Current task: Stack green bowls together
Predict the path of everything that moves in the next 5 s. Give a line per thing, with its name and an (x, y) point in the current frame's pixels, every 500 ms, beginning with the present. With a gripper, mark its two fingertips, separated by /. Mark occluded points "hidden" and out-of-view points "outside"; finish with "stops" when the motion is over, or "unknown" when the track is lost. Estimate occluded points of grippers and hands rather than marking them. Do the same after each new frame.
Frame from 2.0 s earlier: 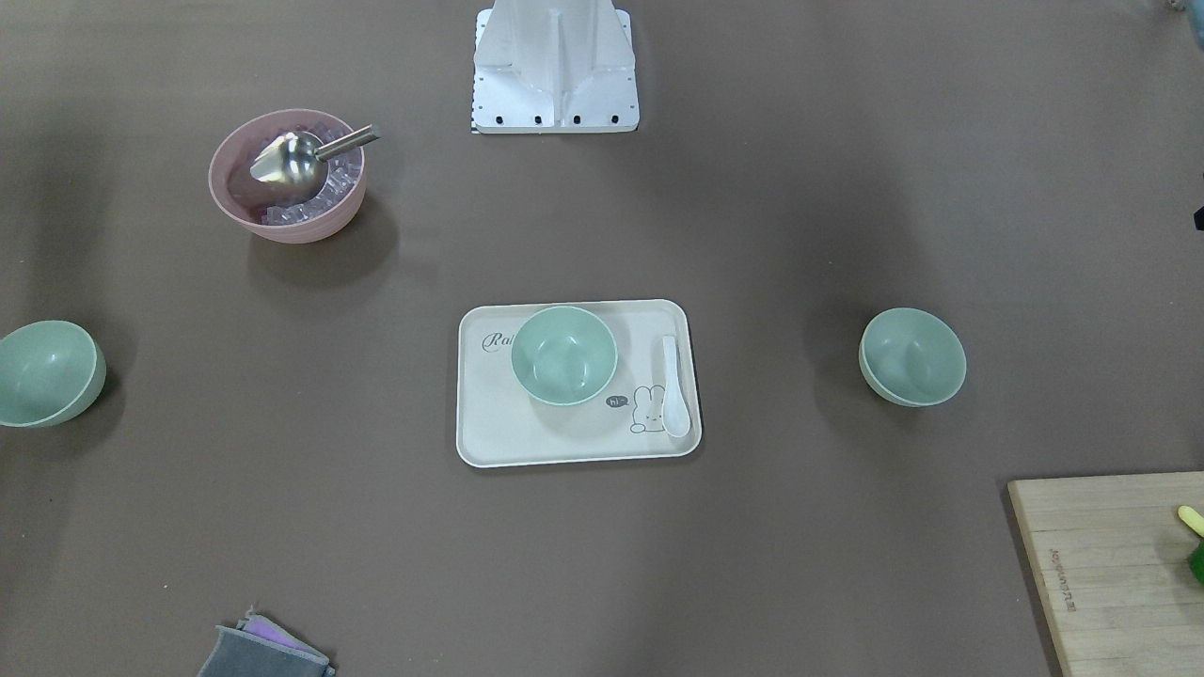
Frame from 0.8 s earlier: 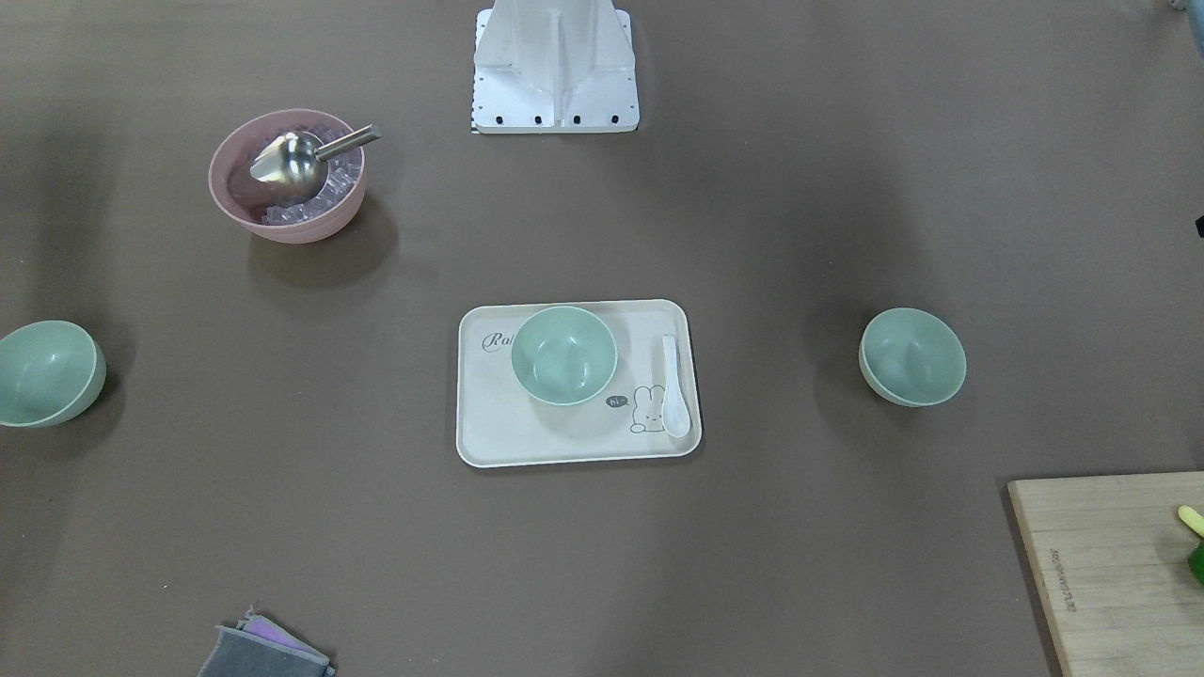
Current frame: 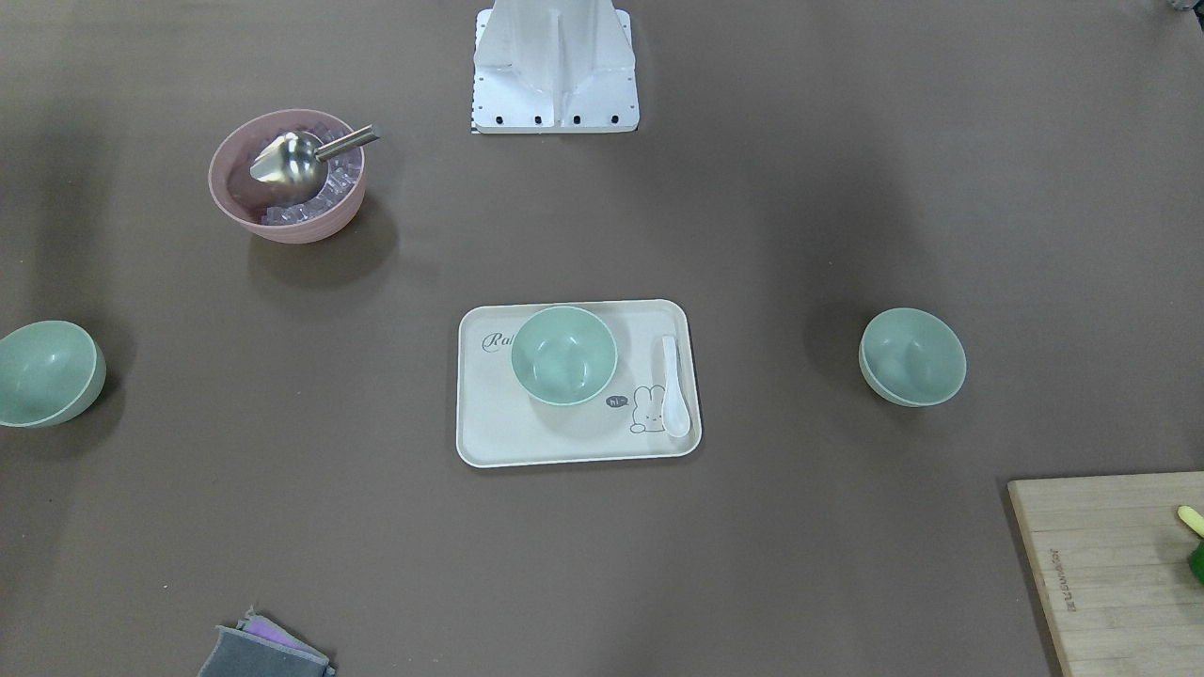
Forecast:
green bowl: (45, 374) (45, 374) (45, 374) (45, 374) (46, 374) (69, 365) (141, 353) (295, 335) (408, 318) (494, 318) (555, 334)
robot's left gripper: outside outside outside outside/(1198, 187) outside/(1193, 187) outside/(1183, 186) outside/(1174, 193) (1155, 266)/(1091, 255) (1066, 334)/(1005, 325) (1008, 358)/(951, 349) (995, 359)/(938, 349)
robot's right gripper: outside outside outside outside (19, 368)/outside (26, 367)/outside (66, 357)/(62, 357) (264, 325)/(260, 325) (416, 302)/(413, 301) (487, 321)/(484, 320) (516, 325)/(513, 324)

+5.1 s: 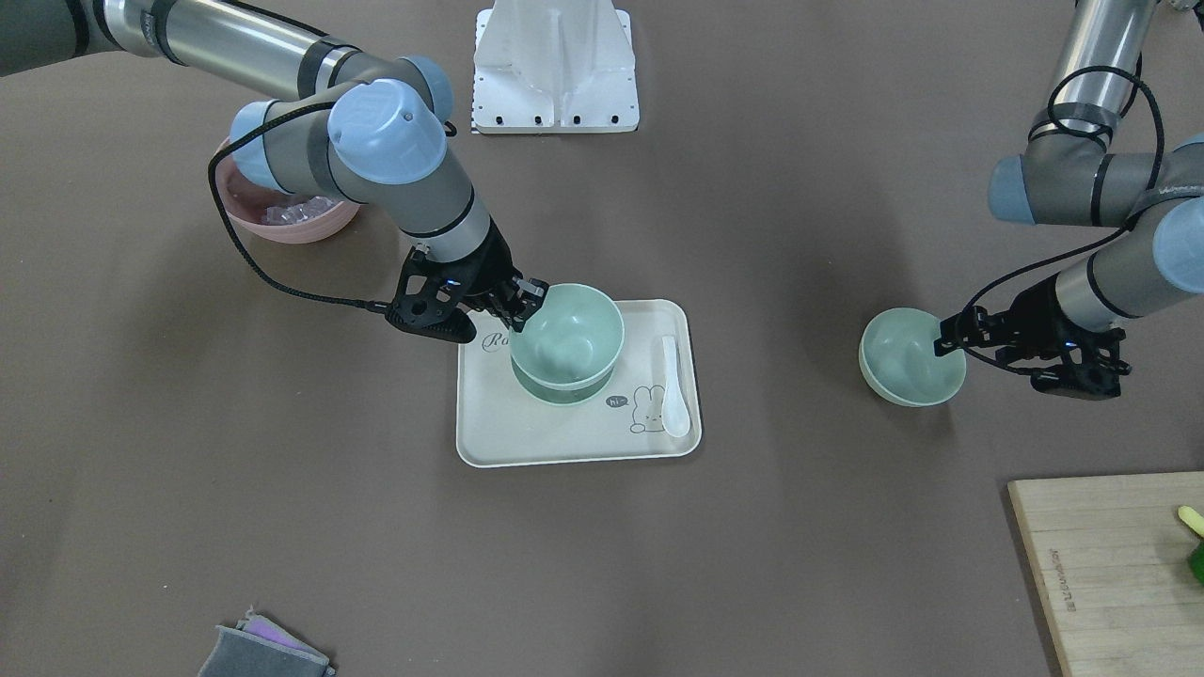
green bowl: (912, 357) (900, 353) (886, 348) (764, 336) (643, 324) (590, 333) (561, 348) stops
robot's left gripper: (994, 359)/(937, 349) (971, 359)/(929, 352) (923, 354)/(918, 354) (829, 347)/(826, 347) (678, 322)/(675, 322) (622, 322)/(619, 322) (622, 336)/(604, 336) (727, 342)/(662, 342) (953, 311)/(888, 300) (1172, 265)/(1098, 251) outside/(1142, 229)
robot's right gripper: (518, 326)/(515, 326) (527, 337)/(521, 336) (534, 337)/(485, 328) (394, 337)/(330, 324) (202, 349)/(138, 345) (97, 341)/(29, 344) (80, 339)/(11, 344) (69, 342)/outside outside outside outside

